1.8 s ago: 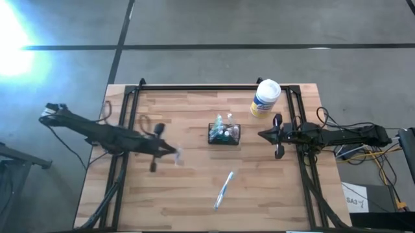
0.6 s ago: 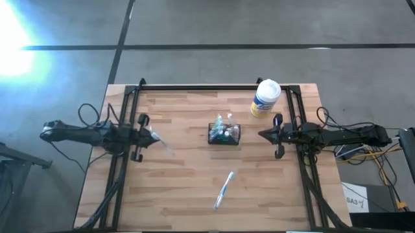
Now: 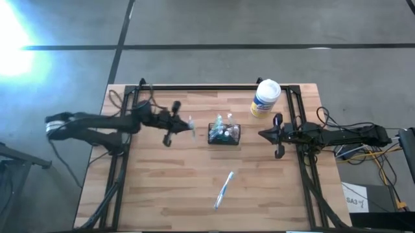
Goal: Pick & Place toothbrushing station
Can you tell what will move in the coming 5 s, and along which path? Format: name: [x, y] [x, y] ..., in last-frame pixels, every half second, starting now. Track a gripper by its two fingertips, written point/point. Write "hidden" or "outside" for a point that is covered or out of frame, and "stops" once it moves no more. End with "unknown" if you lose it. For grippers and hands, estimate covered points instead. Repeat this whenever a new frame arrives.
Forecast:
pale translucent toothbrush: [192, 127] [212, 121] [213, 124] [214, 128] stops
robot's left gripper: [192, 126]/[192, 126] [211, 117]/[211, 117] [214, 119]/[214, 119] [214, 129]/[214, 129] [212, 129]/[212, 129] [212, 128]/[212, 129] [212, 123]/[211, 130] [201, 121]/[199, 131] [179, 123]/[178, 127] [166, 128]/[166, 128] [165, 130]/[165, 130]

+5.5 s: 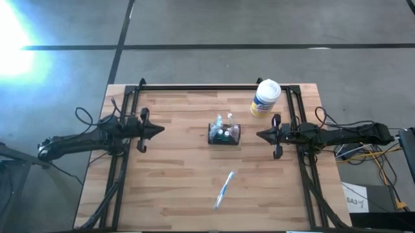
blue and white toothbrush: [224, 190] [224, 190] [224, 190] [224, 190] [224, 190] [224, 190] [220, 186] [215, 182] [219, 170] [207, 151] [197, 133]
robot's left gripper: [165, 129]/[165, 129] [167, 134]/[167, 134] [177, 140]/[177, 140] [210, 165]/[210, 166] [224, 175]/[227, 185] [226, 175]/[230, 186] [223, 176]/[224, 184] [222, 180]/[222, 181] [221, 167]/[221, 167] [187, 148]/[187, 148] [200, 132]/[200, 132]

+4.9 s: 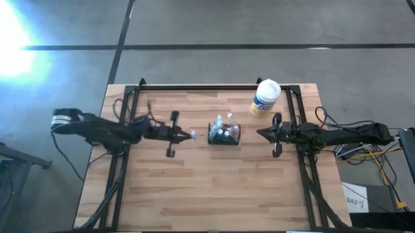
blue and white toothbrush: [193, 135] [213, 125] [216, 125] [215, 127] stops
robot's left gripper: [193, 135]/[193, 135] [214, 123]/[214, 123] [216, 124]/[216, 124] [215, 127]/[215, 127] [216, 132]/[216, 132] [212, 133]/[212, 133] [212, 133]/[211, 137] [198, 133]/[196, 140] [166, 134]/[166, 134] [161, 137]/[161, 137] [163, 136]/[163, 136]

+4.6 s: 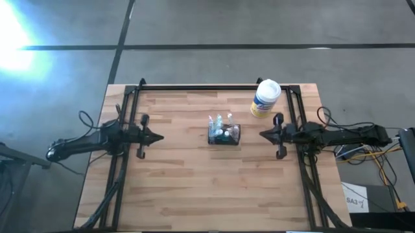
robot's left gripper: [162, 137]/[162, 137] [162, 138]/[162, 138] [164, 145]/[164, 145] [164, 149]/[164, 149] [162, 145]/[162, 145] stops

